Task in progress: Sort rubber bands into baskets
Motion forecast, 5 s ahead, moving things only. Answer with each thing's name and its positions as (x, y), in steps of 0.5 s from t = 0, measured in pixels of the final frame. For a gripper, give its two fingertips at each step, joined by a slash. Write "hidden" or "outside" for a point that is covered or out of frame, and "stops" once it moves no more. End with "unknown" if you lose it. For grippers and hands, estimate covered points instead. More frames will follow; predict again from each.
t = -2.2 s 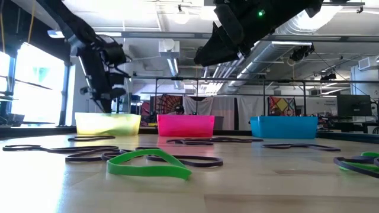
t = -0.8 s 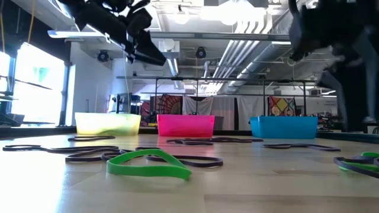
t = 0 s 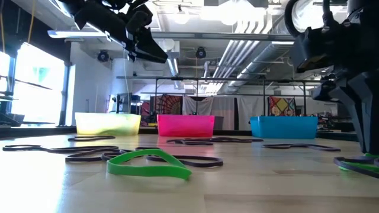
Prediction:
green rubber band: (367, 163) (367, 163) (367, 163) (367, 164) (366, 149) (351, 119) (312, 90) (274, 94) (238, 103) (184, 99) (185, 95)
purple rubber band: (377, 162) (377, 162) (377, 162) (377, 160) (377, 153) (372, 146) (358, 148) (342, 149) (327, 150) stops
robot's left gripper: (166, 61)/(167, 58) (166, 61)/(167, 58) (165, 62)/(167, 59) (165, 62)/(167, 59) (165, 62)/(167, 59) (163, 65)/(165, 62) (163, 65)/(165, 62) (163, 65)/(164, 62) (159, 78)/(160, 77) (155, 88)/(156, 86) (175, 91)/(178, 84)
robot's right gripper: (374, 154)/(374, 154) (370, 129)/(370, 129) outside/(373, 140) outside/(370, 163) (370, 140)/(370, 140) (369, 91)/(368, 91) (302, 67)/(302, 67) (262, 49)/(262, 49) (243, 92)/(243, 92) (193, 94)/(193, 94) (186, 85)/(186, 85)

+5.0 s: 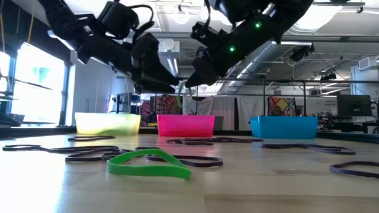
green rubber band: (185, 95) (179, 94) (172, 93) (126, 102) (111, 114) (110, 129) stops
robot's left gripper: (175, 91)/(178, 84) (179, 97)/(180, 95) (171, 95)/(171, 95) (125, 98)/(125, 98) (108, 109)/(109, 109) (109, 107)/(114, 109) (132, 97)/(137, 98) (141, 92)/(144, 94) (140, 93)/(143, 95) (143, 99)/(145, 98) (166, 88)/(167, 83)
robot's right gripper: (186, 85)/(186, 85) (185, 82)/(185, 82) (184, 83)/(190, 81) (185, 85)/(192, 82) (185, 87)/(192, 84) (191, 94)/(198, 94) (298, 105)/(296, 111) outside outside outside (276, 113)/(276, 113)

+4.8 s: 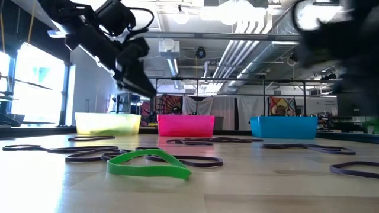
green rubber band: (372, 125) (210, 93) (197, 82) (183, 72) (167, 68) (138, 94) (116, 117) (118, 126) (119, 130) stops
green rubber band: (149, 164) (149, 164) (149, 164) (149, 164) (149, 164) (149, 164) (149, 164) (149, 164) (149, 164) (149, 164) (135, 153)
robot's left gripper: (153, 97)/(156, 94) (177, 87)/(178, 81) (199, 69)/(200, 62) (201, 71)/(201, 71) (168, 77)/(168, 77) (125, 103)/(125, 103) (121, 109)/(125, 109) (128, 103)/(133, 102) (134, 79)/(136, 75) (133, 59)/(130, 53) (130, 55)/(127, 48)
robot's right gripper: outside (213, 76)/(213, 76) (196, 52)/(196, 52) (195, 50)/(195, 50) (199, 55)/(205, 59) (199, 56)/(205, 60) (200, 56)/(206, 60) (203, 66)/(208, 70) (208, 61)/(211, 69) (178, 88)/(181, 96) (147, 163)/(152, 157)

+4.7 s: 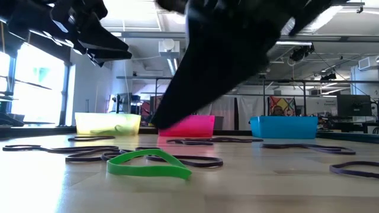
green rubber band: (149, 164) (125, 146) (116, 113) (123, 96) (125, 96) (125, 105) (122, 121) (121, 128) stops
robot's left gripper: (131, 55)/(128, 49) (130, 54)/(126, 47) (127, 48)/(124, 42) (112, 42)/(113, 41) (95, 42)/(95, 42) stops
robot's right gripper: (158, 122)/(162, 124) (138, 155)/(139, 154) (111, 95)/(111, 95) (123, 90)/(123, 90) (125, 86)/(125, 86) (124, 95)/(124, 95) (121, 103)/(126, 104) (127, 95)/(128, 95) (105, 99)/(105, 99) (123, 99)/(123, 99) (201, 90)/(201, 90)

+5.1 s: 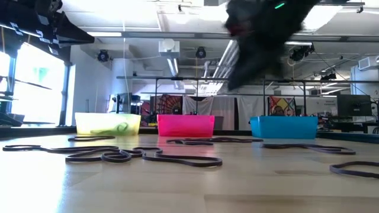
green rubber band: hidden hidden hidden hidden hidden hidden (204, 106) (151, 102) (128, 108) (124, 115) (125, 123)
robot's right gripper: (225, 89)/(225, 89) outside outside outside outside outside (204, 93)/(204, 93) (149, 85)/(149, 85) (122, 94)/(122, 94) (123, 108)/(127, 109) (129, 96)/(131, 96)

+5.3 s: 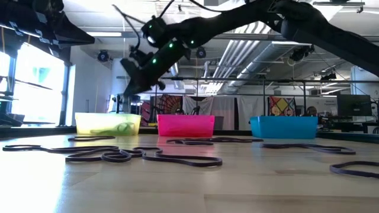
purple rubber band: (92, 138) (92, 138) (92, 138) (92, 138) (92, 138) (92, 138) (92, 138) (92, 138) (102, 134) (143, 113) (150, 103)
robot's left gripper: (95, 41)/(95, 41) (96, 46)/(96, 46) (100, 50)/(101, 49) (100, 50)/(101, 49) (103, 64)/(103, 63) (100, 104)/(100, 103) (103, 132)/(105, 132) (105, 140)/(107, 140) (119, 127)/(120, 127) (149, 89)/(149, 89) (155, 81)/(155, 81)
robot's right gripper: (125, 94)/(125, 94) (124, 115)/(124, 115) (115, 116)/(122, 117) (115, 122)/(122, 124) (132, 121)/(132, 121) (167, 99)/(167, 99) (175, 94)/(175, 94) (176, 94)/(176, 94) (175, 94)/(175, 94) (160, 100)/(164, 102) (154, 90)/(165, 95)

